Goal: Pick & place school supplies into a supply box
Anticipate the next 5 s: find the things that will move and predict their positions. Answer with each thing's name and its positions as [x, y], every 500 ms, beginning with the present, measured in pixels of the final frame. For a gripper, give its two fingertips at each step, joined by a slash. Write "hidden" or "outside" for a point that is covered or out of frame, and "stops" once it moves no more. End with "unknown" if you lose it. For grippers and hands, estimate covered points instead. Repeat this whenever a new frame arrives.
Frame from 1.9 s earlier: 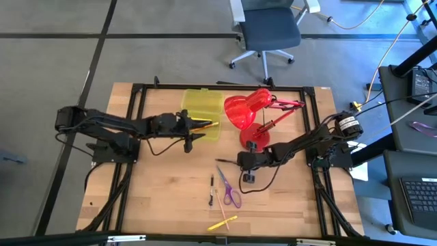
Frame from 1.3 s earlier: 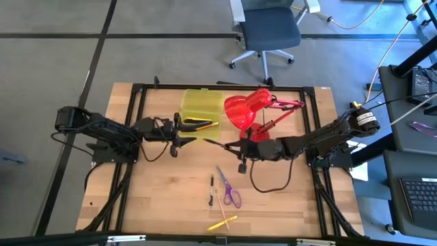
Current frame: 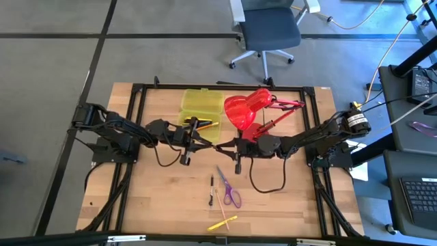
black pen: [207, 144] [212, 136] [203, 124] [199, 127] [195, 130] stops
robot's left gripper: [212, 144]/[211, 145] [213, 135]/[212, 135] [206, 119]/[206, 120] [199, 122]/[199, 123] [194, 128]/[195, 129] [195, 127]/[195, 129] [202, 119]/[202, 125] [203, 116]/[203, 122] [198, 121]/[198, 128] stops
robot's right gripper: [216, 150]/[216, 146] [221, 154]/[222, 144] [229, 167]/[230, 158] [233, 174]/[234, 166] [239, 178]/[241, 170] [234, 192]/[238, 185] [228, 199]/[234, 192] [229, 202]/[235, 195] [229, 199]/[233, 194] stops

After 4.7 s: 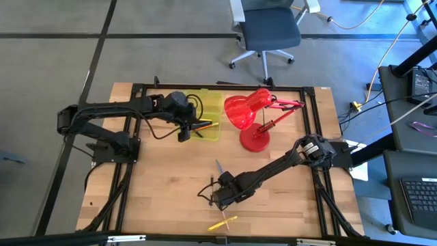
robot's right gripper: [228, 196]/[233, 192] [227, 197]/[232, 193] [227, 197]/[232, 193] [227, 199]/[232, 195] [226, 200]/[233, 194] [224, 196]/[234, 190] [226, 196]/[235, 189] [226, 196]/[235, 190] [229, 197]/[235, 193] [232, 196]/[235, 193] [236, 188]/[237, 186]

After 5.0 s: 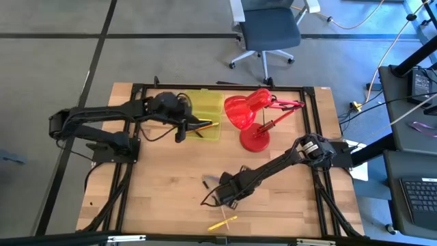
purple scissors: [225, 185] [216, 181] [207, 178] [208, 182] [211, 185] [212, 185] [212, 185] [211, 186] [212, 175] [208, 142] [201, 119]
robot's left gripper: [199, 121]/[199, 127] [191, 134]/[189, 142] [186, 146]/[183, 153] [186, 146]/[183, 153] [191, 152]/[187, 158] [208, 169]/[203, 175] [212, 178]/[207, 183] [209, 181]/[209, 181] [210, 178]/[209, 179] [207, 132]/[207, 134] [193, 122]/[193, 122]
robot's right gripper: [236, 188]/[237, 186] [234, 173]/[235, 170] [219, 176]/[219, 173] [215, 185]/[215, 182] [214, 187]/[212, 184] [213, 187]/[211, 184] [213, 187]/[211, 184] [212, 187]/[210, 184] [212, 182]/[209, 173] [215, 177]/[216, 167] [217, 176]/[219, 167]

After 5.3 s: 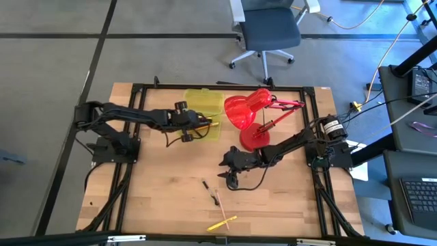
robot's left gripper: [192, 119]/[192, 120] [190, 118]/[190, 120] [192, 120]/[192, 122] [194, 123]/[193, 125] [196, 123]/[196, 128] [202, 153]/[200, 158] [207, 160]/[203, 167] [207, 165]/[202, 175] [213, 187]/[208, 194] [216, 194]/[212, 200] [212, 194]/[211, 197]
robot's right gripper: [217, 176]/[219, 166] [218, 176]/[220, 166] [219, 176]/[220, 166] [219, 176]/[221, 166] [220, 178]/[221, 169] [222, 178]/[223, 169] [222, 178]/[223, 169] [226, 178]/[227, 169] stops

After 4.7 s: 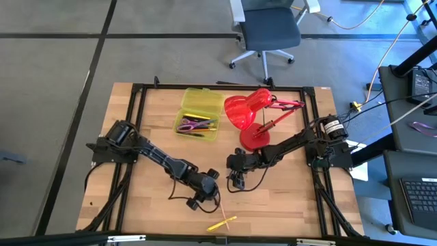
black and white marker: [210, 193] hidden hidden hidden [196, 124] stops
robot's left gripper: [214, 193]/[211, 199] [212, 195]/[211, 196] [205, 164]/[204, 165] [206, 128]/[206, 129] [205, 126]/[206, 128] [207, 125]/[207, 127] [206, 125]/[206, 128] [203, 118]/[203, 123] [204, 138]/[204, 142] [202, 153]/[201, 157] [202, 154]/[201, 159]
robot's right gripper: [227, 178]/[228, 168] [227, 178]/[228, 168] [227, 178]/[228, 168] [227, 178]/[228, 168] [227, 178]/[228, 169] [227, 178]/[228, 169] [227, 178]/[228, 169] [229, 178]/[227, 167] [238, 194]/[230, 185] [234, 201]/[225, 194] [233, 200]/[224, 193]

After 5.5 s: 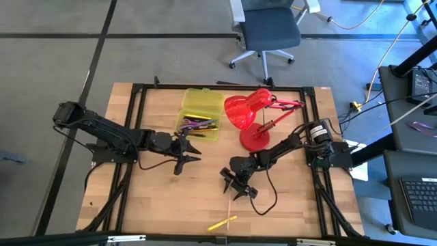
pink pencil: [229, 208] [229, 208] [229, 208] [222, 205] [215, 196] [207, 175] stops
yellow pen: [223, 223] [223, 223] [223, 223] [210, 219] [194, 213] [188, 212] stops
robot's right gripper: [233, 200]/[224, 194] [233, 200]/[225, 193] [233, 198]/[228, 195] [229, 196]/[227, 193] [226, 192]/[225, 190] [217, 173]/[217, 171] [218, 175]/[218, 173] [215, 175]/[215, 173] [215, 177]/[215, 172] [215, 175]/[216, 170] [215, 172]/[215, 171]

